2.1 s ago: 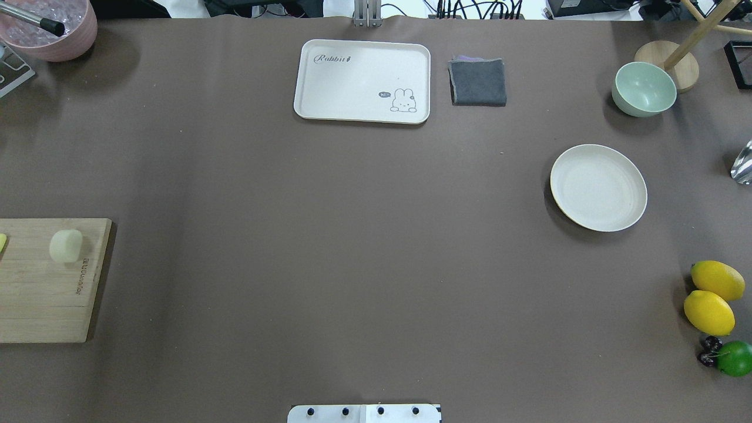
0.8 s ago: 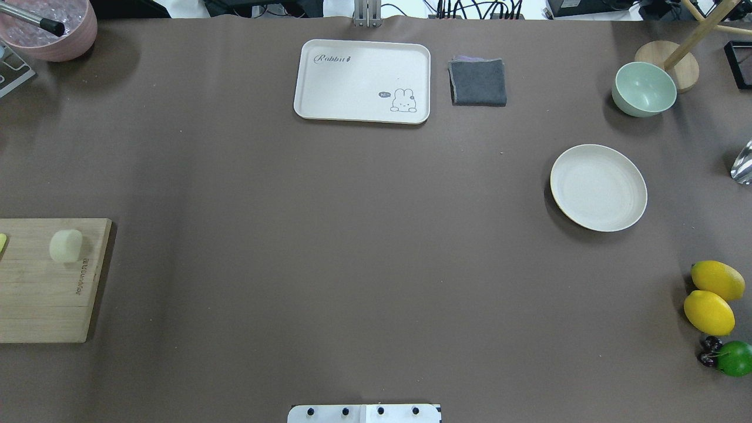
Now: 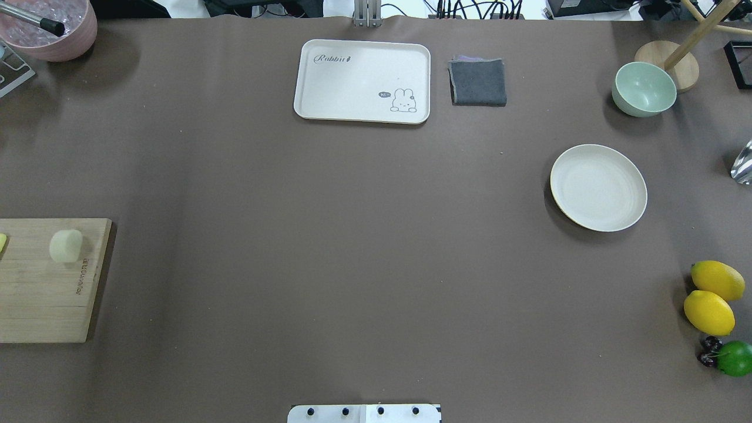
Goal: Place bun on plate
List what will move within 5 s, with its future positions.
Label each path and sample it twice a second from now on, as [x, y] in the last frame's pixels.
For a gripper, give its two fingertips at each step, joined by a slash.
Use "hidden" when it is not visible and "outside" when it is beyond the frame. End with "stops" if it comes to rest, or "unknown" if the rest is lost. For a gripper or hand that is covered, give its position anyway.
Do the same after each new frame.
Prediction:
robot's right gripper: outside outside outside outside outside outside outside outside [661, 167]/[704, 169] [626, 188]/[665, 189] [625, 195]/[655, 196]

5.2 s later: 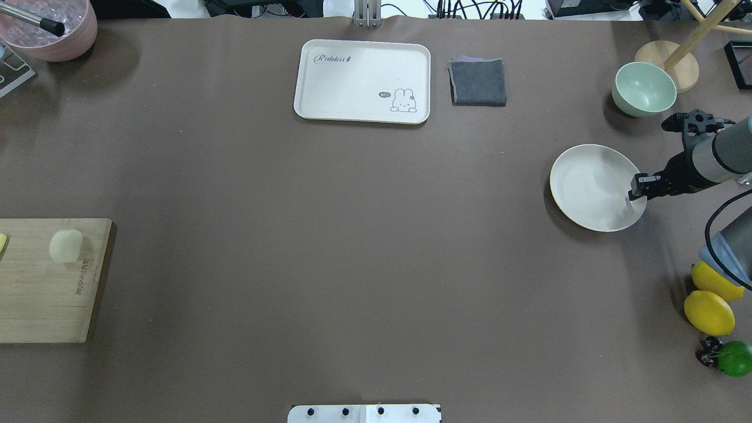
round white plate: [598, 188] [579, 185] [537, 162] [479, 165] [408, 189] [374, 210] [363, 218] stops
robot's left gripper: outside outside outside outside outside outside/[19, 169] [24, 184]/[66, 184] [35, 197]/[78, 198] [29, 219]/[73, 221] [31, 239]/[74, 243] [50, 243]/[72, 246]
robot's right gripper: [629, 196]/[645, 197] [622, 187]/[625, 187] [587, 157]/[589, 157] [522, 164]/[524, 164] [444, 197]/[446, 198] [412, 219]/[414, 220] [409, 223]/[410, 223] [392, 218]/[413, 223] [382, 193]/[424, 205] [393, 171]/[434, 186] [397, 163]/[439, 179]

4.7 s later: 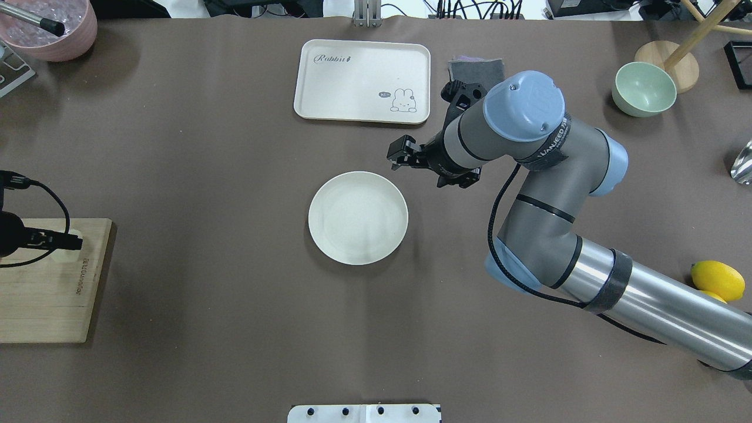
pale steamed bun: [67, 246] [66, 243] [66, 241] [80, 204] [139, 175] [265, 193] [346, 210] [361, 217] stops
robot's left gripper: [36, 241]/[75, 245] [53, 244]/[70, 245] [51, 233]/[67, 235] [81, 189]/[98, 189] [199, 162]/[217, 158] [291, 197]/[309, 194] [334, 208]/[351, 205] [356, 217]/[373, 215] [354, 221]/[372, 218] [326, 194]/[370, 190] [238, 130]/[285, 129]
robot's right gripper: [395, 167]/[436, 183] [399, 160]/[441, 176] [419, 148]/[461, 166] [459, 137]/[500, 156] [542, 143]/[586, 148] [672, 148]/[717, 143] [743, 165]/outside [751, 166]/outside [751, 164]/outside outside outside

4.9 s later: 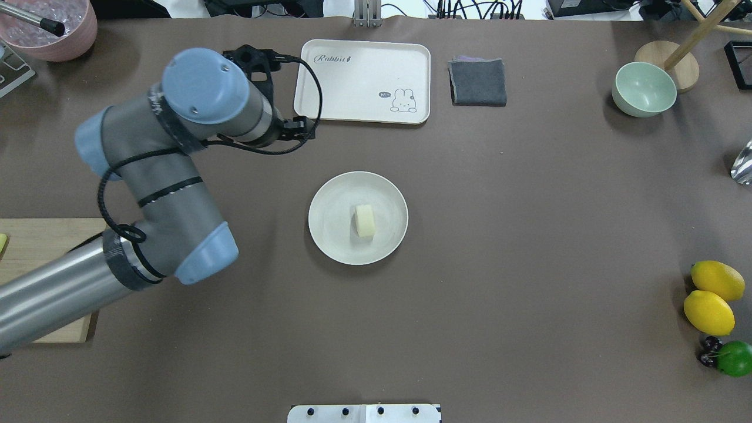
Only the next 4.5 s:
robot's left gripper: [251, 138]/[298, 137] [143, 102]/[192, 104] outside/[41, 94] outside outside outside stops

